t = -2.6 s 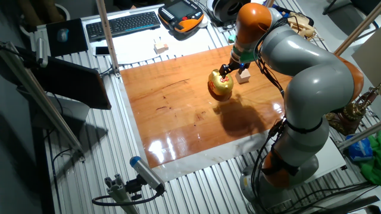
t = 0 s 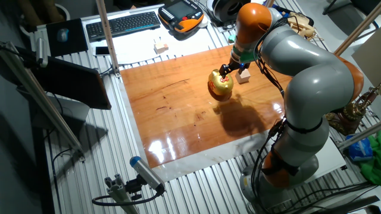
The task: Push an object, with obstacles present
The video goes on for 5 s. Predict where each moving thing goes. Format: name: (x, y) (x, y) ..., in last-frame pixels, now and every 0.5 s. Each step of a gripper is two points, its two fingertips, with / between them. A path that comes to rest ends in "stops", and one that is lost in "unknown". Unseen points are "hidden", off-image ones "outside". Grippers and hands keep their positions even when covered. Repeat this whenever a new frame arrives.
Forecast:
gripper: (223, 78)/(238, 74) (223, 78)/(238, 74) (226, 78)/(235, 76) (229, 77)/(232, 77) (232, 77)/(232, 77) (236, 78)/(236, 78) (241, 81)/(241, 81) (243, 82)/(243, 82) stops

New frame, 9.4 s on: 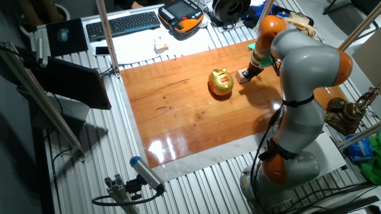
gripper: (247, 81)/(247, 81) (247, 81)/(247, 81) (247, 81)/(247, 81) (246, 82)/(246, 82) (246, 81)/(246, 81) (245, 80)/(245, 80) (244, 77)/(244, 77) (242, 74)/(242, 74) (242, 72)/(242, 72) (243, 74)/(243, 74) (242, 76)/(242, 76)

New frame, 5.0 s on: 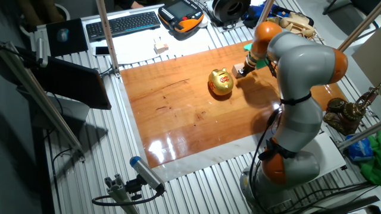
small wooden cube: (239, 71) (238, 69) (236, 67) (235, 66) (234, 65) (233, 63) stops
gripper: (242, 76)/(242, 76) (240, 74)/(240, 74) (239, 71)/(239, 71) (237, 70)/(237, 70) (236, 69)/(236, 69) (235, 66)/(235, 66) (236, 66)/(236, 66) (242, 64)/(242, 64) (243, 61)/(243, 61) stops

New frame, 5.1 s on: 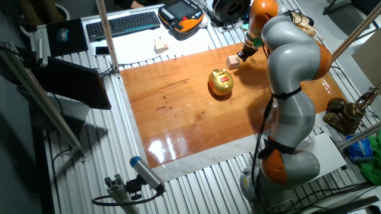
small wooden cube: (233, 62) (233, 62) (233, 62) (233, 62) (233, 62) (233, 62) (232, 62) (230, 62) (228, 63) (226, 63) (224, 64)
gripper: (242, 61)/(242, 61) (243, 60)/(243, 60) (243, 59)/(243, 59) (242, 59)/(242, 59) (241, 60)/(241, 60) (239, 61)/(239, 61) (237, 62)/(237, 62) (236, 62)/(236, 62) (234, 62)/(234, 62) (231, 64)/(231, 64) (230, 64)/(230, 64)

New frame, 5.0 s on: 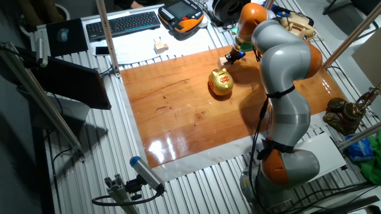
small wooden cube: (224, 64) (223, 64) (220, 64) (219, 65) (217, 65) (215, 65) (213, 66) stops
gripper: (230, 64)/(230, 64) (228, 63)/(228, 63) (226, 63)/(226, 63) (225, 63)/(225, 63) (223, 63)/(223, 63) (221, 64)/(221, 64) (219, 65)/(219, 65) stops

